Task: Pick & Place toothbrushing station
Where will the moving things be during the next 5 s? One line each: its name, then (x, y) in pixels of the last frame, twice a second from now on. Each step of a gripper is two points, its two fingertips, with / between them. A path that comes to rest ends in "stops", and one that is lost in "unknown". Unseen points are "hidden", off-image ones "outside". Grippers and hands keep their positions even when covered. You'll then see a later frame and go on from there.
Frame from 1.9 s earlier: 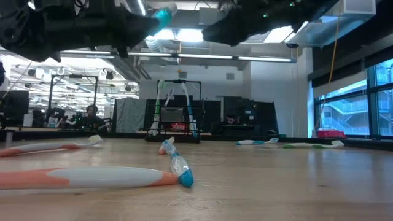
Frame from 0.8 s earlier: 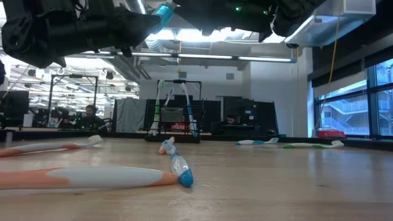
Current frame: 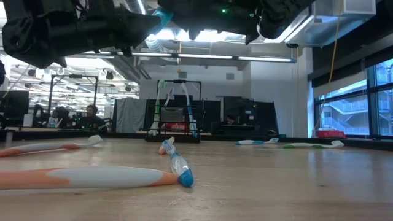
small teal mouthwash bottle: (161, 18) (161, 18) (161, 15) (161, 14) (161, 17) (163, 29) (173, 50) (181, 66) (178, 80) (175, 93) (178, 99)
robot's left gripper: (160, 24)/(160, 20) (160, 24)/(160, 20) (160, 23)/(160, 19) (160, 23)/(160, 19) (160, 25)/(160, 20) (160, 33)/(161, 27) (158, 38)/(162, 26) (160, 38)/(161, 26) (153, 35)/(158, 26) stops
robot's right gripper: (159, 2)/(160, 9) (159, 4)/(160, 10) outside/(164, 3) outside/(164, 2) (164, 1)/(164, 6) (164, 14)/(166, 19) (173, 41)/(175, 45) (183, 59)/(186, 61) (175, 69)/(179, 71) (171, 84)/(175, 86) (175, 90)/(179, 92)

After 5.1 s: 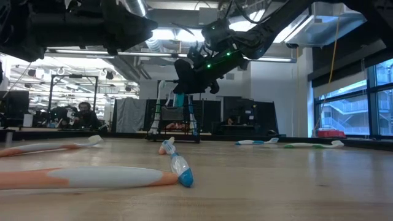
small teal mouthwash bottle: (179, 100) (177, 109) (175, 112) (174, 115) (173, 117) (172, 119) (172, 122) stops
robot's right gripper: (175, 91)/(179, 92) (173, 99)/(177, 101) (171, 95)/(175, 97) (172, 103)/(177, 105) (169, 105)/(175, 107) (169, 105)/(175, 107) (169, 104)/(175, 106) (165, 99)/(174, 102) (161, 95)/(170, 100) (175, 67)/(181, 73) (220, 51)/(223, 56)

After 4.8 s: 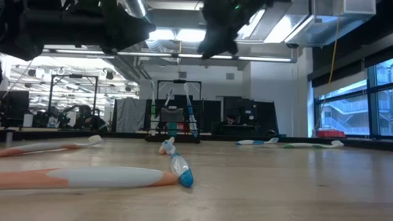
robot's right gripper: (200, 52)/(203, 58) (244, 64)/(247, 65) (280, 91)/(285, 92) (302, 105)/(310, 105) (309, 105)/(320, 105) (308, 105)/(321, 105) (320, 130)/(335, 130) (318, 138)/(333, 139) (318, 143)/(333, 145) (317, 150)/(332, 152) (308, 145)/(310, 146)

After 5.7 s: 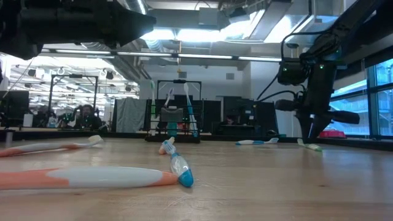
green and white toothbrush: (309, 146) (309, 146) (309, 146) (312, 144) (301, 135) (276, 114) (259, 92) (245, 86) (228, 83) (217, 87) (208, 91)
robot's left gripper: (153, 28)/(156, 21) (153, 28)/(156, 21) (153, 29)/(156, 22) (153, 29)/(156, 22) (153, 29)/(156, 22) (153, 35)/(156, 30) (153, 38)/(157, 33) (153, 39)/(157, 33) (153, 40)/(158, 35) stops
robot's right gripper: (304, 144)/(308, 145) (287, 134)/(300, 137) (295, 147)/(307, 148) (299, 148)/(303, 148) (284, 139)/(286, 139) (252, 113)/(253, 113) (241, 80)/(242, 81) (232, 69)/(232, 70) (225, 54)/(225, 54) (209, 53)/(210, 53) (200, 56)/(200, 57)

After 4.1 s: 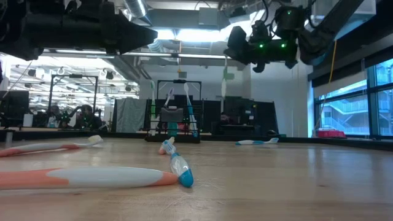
green and white toothbrush: (224, 83) (215, 87) (206, 92) (198, 97) (195, 103) (195, 106) (195, 108) (193, 110) stops
robot's left gripper: (153, 40)/(158, 35) (153, 40)/(158, 35) (154, 41)/(158, 37) (154, 41)/(158, 36) (154, 41)/(158, 36) (154, 41)/(158, 36) (154, 41)/(158, 36) (154, 41)/(158, 37) (153, 48)/(158, 44) (151, 54)/(157, 50) (162, 46)/(165, 41)
robot's right gripper: (225, 53)/(225, 53) (206, 52)/(207, 52) (199, 60)/(199, 60) (194, 72)/(194, 73) (192, 75)/(193, 75) (191, 78)/(192, 79) (190, 84)/(191, 85) (187, 83)/(191, 85) (188, 72)/(193, 76) (201, 60)/(206, 63) (223, 59)/(225, 61)

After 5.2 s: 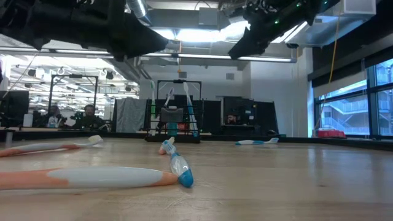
orange and white toothbrush: (49, 147) (49, 147) (49, 147) (49, 147) (49, 147) (49, 147) (49, 147) (48, 147) (41, 145) (52, 134) (93, 114)
robot's left gripper: (165, 47)/(168, 42) (172, 67)/(175, 66) (148, 62)/(153, 61) (123, 76)/(137, 72) (104, 97)/(117, 97) (83, 121)/(96, 123) (86, 143)/(102, 143) (83, 148)/(96, 149) (84, 148)/(88, 149) (89, 143)/(91, 143) (126, 105)/(128, 105)
robot's right gripper: (229, 54)/(231, 57) (246, 62)/(247, 64) (246, 41)/(248, 45) stops

